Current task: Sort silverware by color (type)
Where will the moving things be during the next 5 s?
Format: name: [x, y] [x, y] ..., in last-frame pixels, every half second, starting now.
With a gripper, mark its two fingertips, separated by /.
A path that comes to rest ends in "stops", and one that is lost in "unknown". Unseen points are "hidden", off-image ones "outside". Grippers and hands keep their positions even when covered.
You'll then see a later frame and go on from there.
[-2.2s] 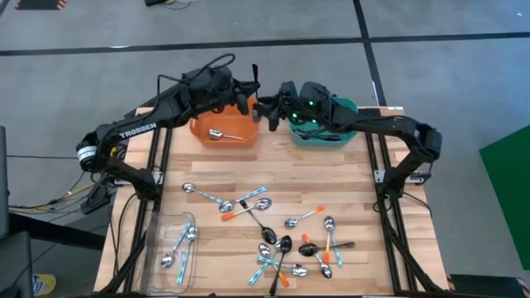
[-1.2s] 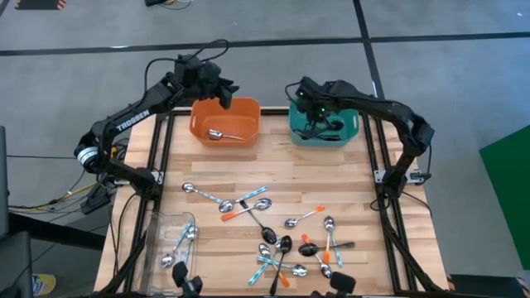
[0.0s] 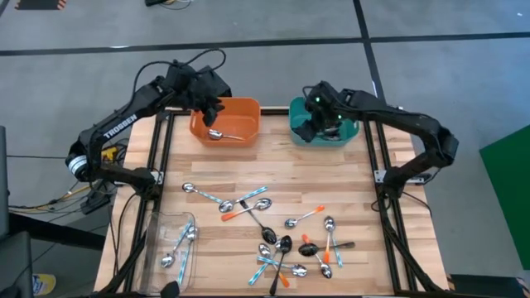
orange-handled spoon: [303, 218] [303, 218] [303, 218] [303, 218] [302, 215] [298, 198] [288, 161] [279, 130] [278, 111] [278, 100] [274, 105]
robot's left gripper: [222, 104]/[225, 109] [232, 136]/[233, 140] [235, 156]/[238, 159] [227, 162]/[229, 165] [223, 154]/[226, 157] [222, 148]/[225, 151] [227, 140]/[229, 142] [236, 119]/[240, 124] [245, 100]/[248, 109] [249, 100]/[251, 109] [252, 106]/[253, 116]
robot's right gripper: [301, 131]/[306, 126] [298, 178]/[301, 170] [311, 215]/[310, 206] [305, 219]/[302, 210] [304, 216]/[303, 212] [299, 197]/[299, 197] [288, 161]/[288, 161] [281, 136]/[281, 136] [280, 113]/[280, 113] [280, 109]/[280, 109] [275, 108]/[275, 108]

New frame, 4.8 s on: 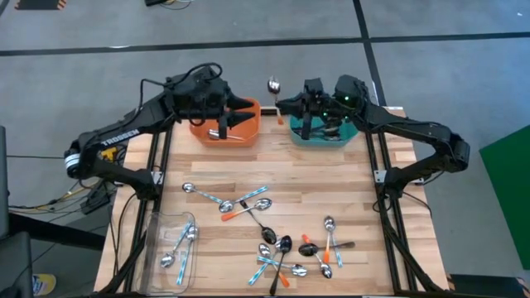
orange-handled spoon: [276, 99] [270, 115] [265, 130] [259, 120] hidden hidden hidden [214, 129] [229, 136] [233, 134] [233, 134]
robot's left gripper: [253, 105]/[254, 114] [257, 120]/[257, 131] [261, 122]/[260, 133] [259, 116]/[259, 116] [232, 89]/[232, 89] [228, 95]/[228, 95] [227, 112]/[227, 112] [224, 115]/[224, 115] [224, 113]/[229, 119] [239, 122]/[242, 128] [246, 152]/[250, 157]
robot's right gripper: [276, 105]/[276, 105] [271, 117]/[271, 117] [266, 136]/[266, 136] [266, 133]/[266, 132] [275, 121]/[278, 118] [276, 121]/[279, 118] [279, 114]/[282, 111] [286, 101]/[289, 99] [302, 129]/[307, 128] [327, 189]/[331, 185] [327, 228]/[336, 221]

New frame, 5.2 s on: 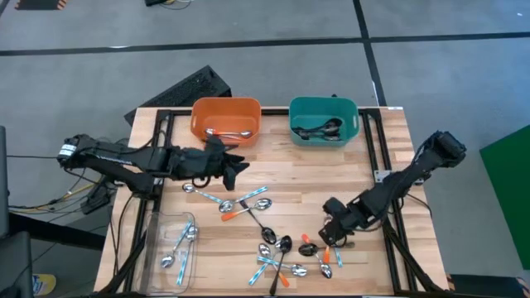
orange-handled spoon: [328, 238] [325, 238] [313, 228] [283, 217] [269, 216] [267, 214] [267, 212] [251, 176] [225, 116] hidden [234, 124]
robot's left gripper: [245, 158]/[249, 163] [239, 168]/[242, 174] [223, 164]/[225, 171] [236, 178]/[235, 186] [252, 186]/[249, 198] [256, 188]/[253, 199] [260, 193]/[259, 195] [253, 157]/[253, 157] [213, 107]/[213, 107] [210, 115]/[214, 117] [225, 134]/[230, 138]
robot's right gripper: [327, 236]/[335, 230] [319, 244]/[326, 240] [319, 231]/[320, 231] [280, 218]/[280, 218] [269, 226]/[268, 226] [267, 222]/[267, 222] [267, 220]/[266, 219] [268, 192]/[270, 189] [290, 172]/[295, 168] [302, 177]/[308, 173] [325, 203]/[332, 201]

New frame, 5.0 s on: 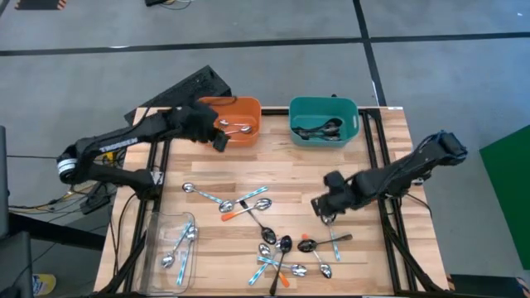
blue-handled spoon: [332, 235] [332, 235] [331, 234] [329, 232] [306, 197] [284, 190] [262, 182] [239, 175] [219, 180] [184, 213] [180, 240]
black spoon: [323, 243] [323, 243] [323, 243] [323, 243] [312, 247] stops
robot's left gripper: [225, 134]/[230, 138] [234, 154]/[238, 161] [233, 156]/[238, 162] [233, 158]/[237, 164] [239, 159]/[243, 165] [250, 169]/[252, 178] [252, 174]/[253, 184] [247, 181]/[247, 182] [217, 192]/[217, 192] [182, 227]/[182, 227] [171, 242]/[173, 244]
robot's right gripper: [325, 203]/[332, 201] [329, 232]/[336, 229] [328, 237]/[331, 235] [323, 231]/[324, 231] [305, 199]/[306, 199] [271, 177]/[272, 177] [246, 173]/[246, 173] [240, 175]/[240, 174] [247, 185]/[250, 176] [255, 191]/[257, 181] [253, 197]/[253, 187]

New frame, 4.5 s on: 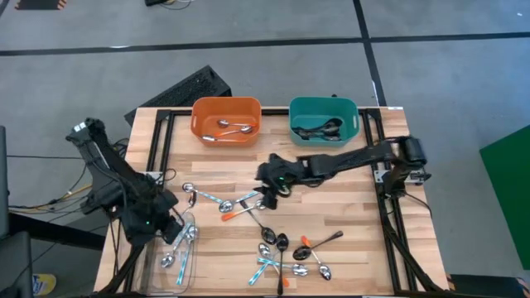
blue-handled spoon: [184, 213] [180, 240] [177, 257] stops
blue-handled spoon: [243, 199] [243, 199] [243, 196] [243, 190] [243, 183] [231, 170] [229, 168] [230, 168] [230, 167] [229, 165] [217, 174]
blue-handled spoon: [205, 195] [205, 195] [202, 191] [195, 182] [188, 172] stops
blue-handled spoon: [176, 245] [170, 247] [166, 248] stops
robot's left gripper: [182, 227]/[182, 227] [171, 242]/[173, 244] [181, 235]/[183, 236] [198, 205]/[199, 207] [203, 191]/[204, 194] [219, 184]/[222, 190] [229, 169]/[230, 174] [233, 172]/[233, 174] [235, 166]/[234, 173] [234, 168]/[234, 168] [228, 170]/[228, 170]
robot's right gripper: [255, 191]/[257, 181] [253, 197]/[253, 187] [255, 200]/[255, 190] [257, 194]/[258, 190] [260, 196]/[261, 194] [241, 185]/[242, 184] [237, 188]/[237, 187] [237, 183]/[238, 182] [237, 179]/[237, 177] [236, 178]/[236, 176] [235, 183]/[238, 176]

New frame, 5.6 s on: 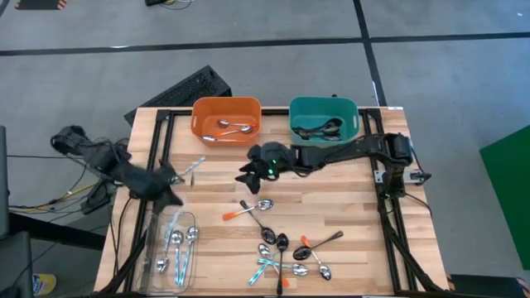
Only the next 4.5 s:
blue-handled spoon: [181, 204] [169, 233] [176, 259] stops
blue-handled spoon: [187, 171] [187, 171] [187, 171] [187, 171] [187, 171] [187, 171] [187, 172] [184, 198] [179, 220] [171, 237]
robot's left gripper: [183, 205]/[183, 205] [170, 235]/[170, 235] [169, 231]/[176, 234] [187, 170]/[194, 173] [188, 162]/[195, 167] [187, 168]/[191, 171] [188, 170]/[188, 170] [188, 184]/[188, 184] [181, 223]/[181, 223] [171, 241]/[172, 241]
robot's right gripper: [235, 177]/[239, 169] [238, 165]/[242, 157] [255, 163]/[258, 154] [263, 157]/[267, 148] [266, 170]/[271, 161] [267, 171]/[272, 162] [265, 182]/[271, 175] [261, 195]/[268, 191] [262, 201]/[270, 198] [267, 203]/[274, 200]

